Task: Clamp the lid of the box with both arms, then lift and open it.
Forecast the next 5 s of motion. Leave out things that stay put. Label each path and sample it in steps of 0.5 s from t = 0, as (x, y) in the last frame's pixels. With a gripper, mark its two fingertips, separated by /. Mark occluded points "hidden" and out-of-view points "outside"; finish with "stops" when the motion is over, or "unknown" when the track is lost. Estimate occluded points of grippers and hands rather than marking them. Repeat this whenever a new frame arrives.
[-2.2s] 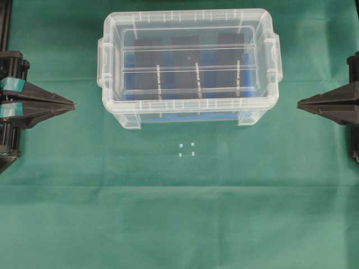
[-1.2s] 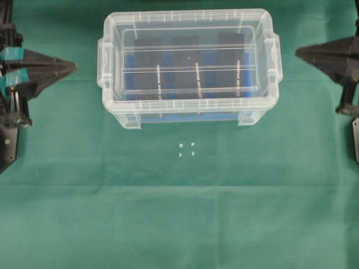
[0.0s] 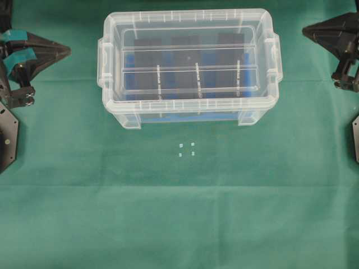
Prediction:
robot's left gripper: (66, 48)/(66, 49) (56, 62)/(56, 63) (64, 65)/(64, 65) (88, 70)/(88, 70) (88, 71)/(89, 71) (84, 74)/(84, 75) (93, 72)/(93, 73) (108, 68)/(108, 68) (107, 68)/(107, 69) (106, 68)/(106, 69) (101, 65)/(101, 65)
robot's right gripper: (309, 27)/(310, 26) (314, 48)/(315, 46) (309, 49)/(310, 48) (297, 57)/(298, 55) (296, 56)/(296, 55) (297, 54)/(297, 53) (291, 54)/(291, 52) (280, 54)/(280, 52) (278, 54)/(279, 53) (276, 53)/(276, 52) (276, 48)/(276, 47)

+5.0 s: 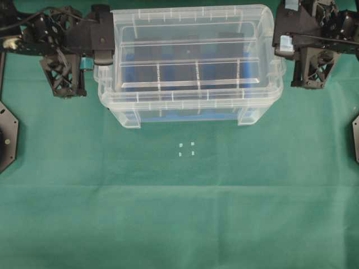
clear plastic box lid: (189, 53) (191, 49) (192, 45) (193, 52) (192, 67) (192, 81) (191, 114) (187, 140) (184, 154) (185, 161) (185, 172)
robot's left gripper: (101, 65)/(101, 65) (99, 57)/(99, 58) (98, 53)/(98, 53) (98, 53)/(98, 53) (96, 61)/(96, 62) (95, 88)/(95, 89) (95, 123)/(94, 124) (86, 147)/(86, 148) (86, 156)/(86, 156) (89, 161)/(89, 162) (95, 175)/(95, 176)
robot's right gripper: (276, 48)/(276, 47) (281, 42)/(282, 41) (283, 41)/(283, 39) (283, 38)/(283, 36) (283, 46)/(283, 44) (283, 75)/(284, 74) (288, 101)/(288, 100) (282, 132)/(282, 131) (280, 145)/(280, 143) (279, 149)/(279, 148) (273, 161)/(273, 159)

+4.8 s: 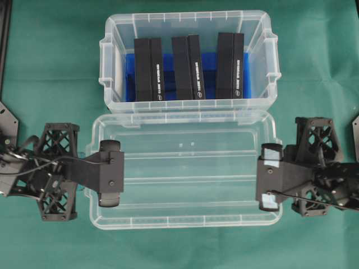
clear plastic box lid: (184, 168) (186, 178) (187, 182) stops
robot's left gripper: (92, 170)/(92, 171) (103, 181)/(103, 182) (107, 186)/(107, 186) (107, 186)/(107, 187) (98, 184)/(98, 184) (81, 187)/(81, 187) (85, 193)/(85, 194) (89, 204)/(89, 205) (114, 196)/(114, 196) (119, 133)/(119, 134) (94, 54)/(94, 55)
robot's right gripper: (275, 155)/(275, 153) (272, 165)/(272, 164) (266, 172)/(267, 170) (264, 173)/(265, 171) (276, 172)/(276, 171) (284, 171)/(285, 170) (279, 177)/(279, 176) (275, 186)/(275, 184) (258, 165)/(258, 163) (276, 72)/(277, 70) (302, 9)/(303, 8)

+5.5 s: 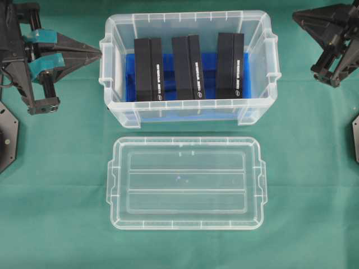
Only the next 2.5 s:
robot's left gripper: (96, 52)/(96, 53) (96, 53)/(96, 53) (96, 59)/(97, 59) (99, 81)/(99, 82) (99, 84)/(99, 85) (99, 84)/(99, 85)
robot's right gripper: (298, 13)/(299, 12) (299, 15)/(300, 13) (292, 26)/(293, 24) (281, 47)/(282, 45) (280, 53)/(280, 51) (280, 53)/(280, 51)

